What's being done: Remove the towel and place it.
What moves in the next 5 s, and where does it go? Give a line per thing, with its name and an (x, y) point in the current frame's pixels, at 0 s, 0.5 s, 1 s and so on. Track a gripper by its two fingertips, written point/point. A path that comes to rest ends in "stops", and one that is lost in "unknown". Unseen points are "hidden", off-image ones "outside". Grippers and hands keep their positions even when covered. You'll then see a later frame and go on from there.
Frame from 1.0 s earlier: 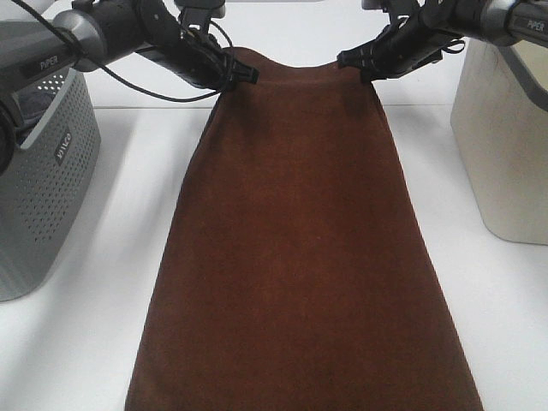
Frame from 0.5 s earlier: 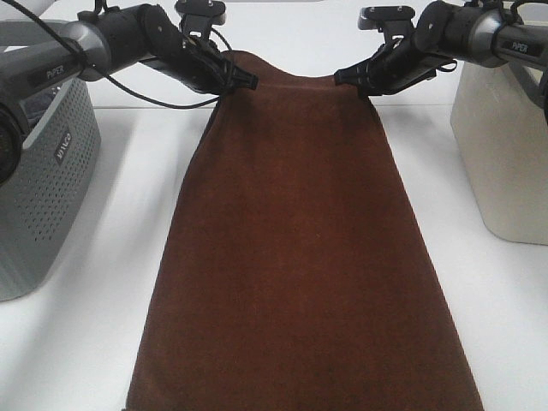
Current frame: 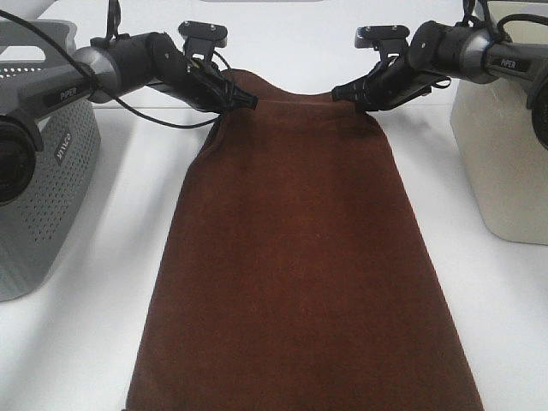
left gripper: (239, 105)/(239, 103) (240, 104)/(240, 101) (236, 113)/(243, 97) (216, 106)/(222, 96) (214, 114)/(220, 104) (216, 115)/(222, 105) (215, 93)/(221, 83) (210, 42)/(214, 34) outside outside outside
right gripper: (355, 106)/(355, 104) (352, 105)/(352, 102) (345, 108)/(347, 96) (347, 89)/(349, 75) (348, 80)/(351, 67) (347, 82)/(350, 68) (346, 81)/(349, 68) outside outside outside outside

